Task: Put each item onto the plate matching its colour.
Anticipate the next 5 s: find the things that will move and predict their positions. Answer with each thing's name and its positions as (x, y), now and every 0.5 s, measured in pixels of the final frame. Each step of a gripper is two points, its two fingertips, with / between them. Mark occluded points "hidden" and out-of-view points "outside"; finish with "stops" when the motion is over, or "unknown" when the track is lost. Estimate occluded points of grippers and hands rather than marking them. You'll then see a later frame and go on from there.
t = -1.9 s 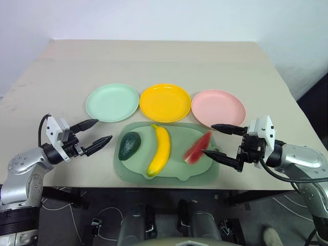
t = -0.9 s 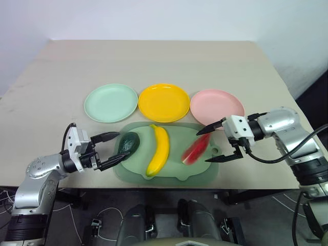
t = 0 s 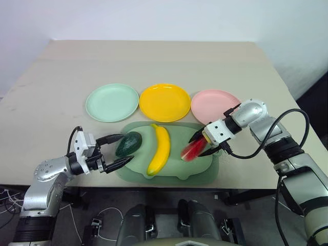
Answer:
red watermelon slice: (195, 149) (193, 148) (191, 147) (192, 147) (191, 147) (189, 148) (188, 148) (186, 146) (184, 144) (199, 126) (217, 110)
left gripper: (125, 135)/(134, 156) (125, 133)/(135, 154) (125, 131)/(136, 151) (126, 129)/(137, 148) stops
right gripper: (189, 142)/(198, 156) (188, 142)/(195, 152) (188, 141)/(194, 151) (188, 139)/(199, 157) (185, 137)/(197, 156) (183, 137)/(196, 156) (183, 141)/(194, 155) (182, 140)/(191, 154) (181, 137)/(189, 153) (198, 118)/(201, 135) (216, 103)/(215, 119)

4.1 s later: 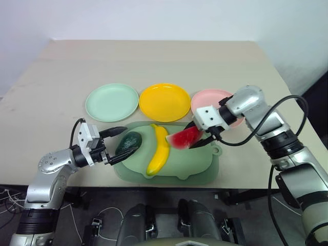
red watermelon slice: (185, 138) (203, 122) (221, 107) (226, 104) stops
yellow banana: (160, 150) (159, 150) (157, 151) (156, 151) (156, 151) (156, 151) (156, 151) (156, 151) (157, 145) (160, 127) (162, 109)
left gripper: (128, 128)/(138, 147) (127, 127)/(138, 147) (127, 126)/(137, 147) (127, 126)/(137, 147) (128, 121)/(138, 141) (127, 120)/(137, 140) (126, 115)/(137, 136) (128, 112)/(139, 132) (128, 110)/(139, 131) (125, 112)/(137, 132) (122, 114)/(135, 133)
right gripper: (183, 130)/(189, 148) (202, 115)/(204, 132) (220, 100)/(218, 116) (221, 92)/(215, 110) (204, 89)/(193, 105) (176, 126)/(164, 136) (154, 132)/(150, 137) (151, 133)/(148, 139) (156, 126)/(154, 132) (161, 110)/(158, 116) (165, 94)/(163, 99)

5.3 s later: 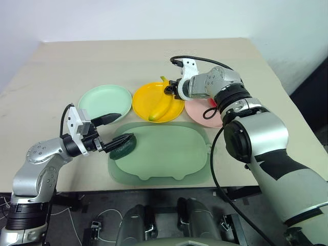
dark green avocado: (124, 146) (124, 146) (124, 146) (124, 146) (124, 146) (124, 146) (121, 137) (113, 115) (106, 97) (105, 104) (105, 110)
left gripper: (121, 114)/(134, 134) (122, 113)/(134, 132) (115, 114)/(128, 132) (112, 118)/(125, 136) (114, 127)/(125, 145) (122, 130)/(131, 149) (124, 122)/(133, 139) (114, 102)/(125, 114) (104, 86)/(117, 93) (99, 87)/(116, 95) (94, 89)/(114, 98)
right gripper: (166, 88)/(164, 92) (163, 77)/(160, 81) (170, 103)/(164, 120) (174, 122)/(167, 146) (173, 126)/(168, 153) (178, 120)/(170, 144) (181, 112)/(170, 134) (183, 108)/(171, 129) (186, 104)/(173, 123) (185, 100)/(172, 119) (184, 96)/(171, 114)

